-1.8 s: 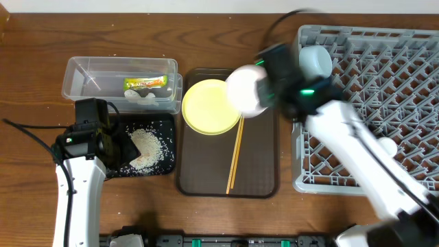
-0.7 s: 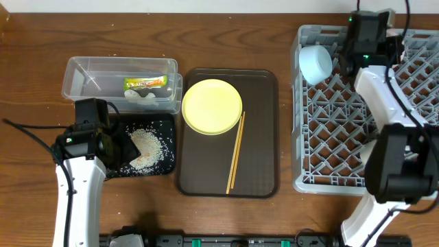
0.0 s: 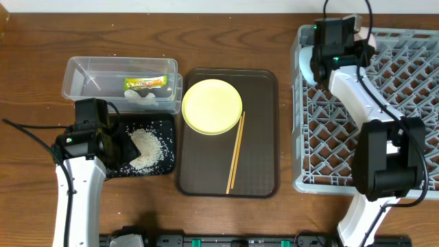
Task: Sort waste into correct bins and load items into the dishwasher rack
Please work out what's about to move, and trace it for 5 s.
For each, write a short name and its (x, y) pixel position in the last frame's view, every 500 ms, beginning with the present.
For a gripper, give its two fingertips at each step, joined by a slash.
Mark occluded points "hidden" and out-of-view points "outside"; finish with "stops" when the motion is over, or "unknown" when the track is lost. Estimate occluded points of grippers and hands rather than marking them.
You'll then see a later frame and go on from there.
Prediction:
pink bowl: (361, 44) (358, 49) (382, 44) (380, 47) (377, 50) (372, 54) hidden hidden hidden (348, 71) (348, 71)
yellow plate: (212, 106) (212, 106) (212, 106) (212, 106) (212, 106) (212, 106) (212, 106) (212, 106) (212, 106) (214, 104) (227, 94)
robot's right gripper: (371, 51)/(373, 51) (372, 55)/(372, 55) (398, 48)/(398, 48) (401, 47)/(401, 47) (390, 54)/(390, 54) (372, 73)/(378, 74) (343, 75)/(373, 78) (268, 82)/(292, 80) (236, 104)/(251, 102) (238, 105)/(240, 105) (251, 93)/(251, 93)

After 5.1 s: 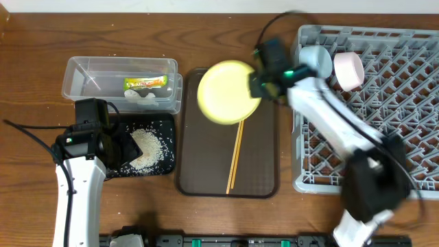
yellow plate: (229, 92) (291, 91) (353, 90) (344, 101) (339, 108) stops
robot's right gripper: (263, 82)/(263, 82) (366, 62)/(366, 62) (398, 78)/(398, 78) (373, 86)/(374, 86) (338, 89)/(362, 88) (312, 84)/(338, 84) (247, 133)/(269, 129) (235, 153)/(255, 149) (236, 153)/(255, 150) (238, 148)/(258, 146) (238, 150)/(257, 147)

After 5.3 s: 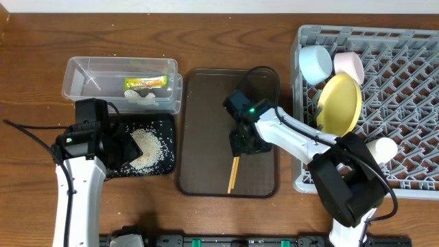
wooden chopstick: (239, 150) (248, 152) (257, 155) (255, 155) (261, 144) (302, 132) (307, 132) (309, 146) stops
wooden chopstick: (235, 155) (233, 155) (230, 155) (230, 155) (230, 155) (230, 155) (230, 155) (230, 155) (230, 155) (230, 155) (244, 146)
robot's right gripper: (238, 152)/(257, 149) (242, 156)/(260, 153) (248, 155)/(263, 153) (253, 153)/(255, 153) (260, 145)/(260, 145) (306, 122)/(306, 122) (314, 122)/(315, 122) (305, 116)/(317, 116) (252, 115)/(268, 111) (227, 148)/(241, 144) (244, 152)/(246, 151)

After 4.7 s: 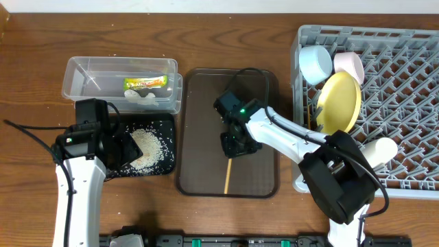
wooden chopstick: (230, 155) (256, 139) (281, 122) (308, 127) (305, 133) stops
robot's left gripper: (111, 165)/(134, 151) (111, 165)/(134, 151) (111, 165)/(134, 151) (111, 165)/(134, 151) (111, 165)/(134, 151) (138, 144)/(163, 138) (146, 159)/(175, 159) (125, 161)/(162, 162) (122, 163)/(160, 164) stops
robot's right gripper: (231, 154)/(241, 152) (250, 148)/(250, 148) (285, 112)/(285, 112) (319, 116)/(319, 116) (308, 119)/(320, 119) (302, 97)/(328, 99) (314, 111)/(353, 114) (321, 143)/(360, 145) (319, 167)/(357, 169) (321, 168)/(359, 170) (322, 150)/(361, 148)

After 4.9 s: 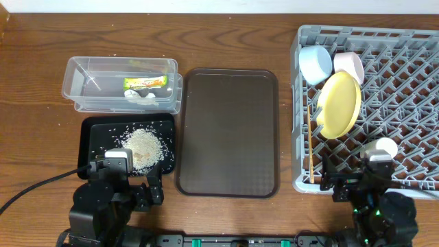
robot's left gripper: (123, 163)/(160, 165) (123, 164)/(160, 165) (123, 165)/(160, 166) (123, 165)/(160, 166) (123, 165)/(160, 166) (117, 168)/(155, 167) (117, 147)/(151, 143) (121, 141)/(156, 139) stops
robot's right gripper: (324, 154)/(364, 153) (318, 139)/(357, 137) (312, 143)/(349, 138) stops

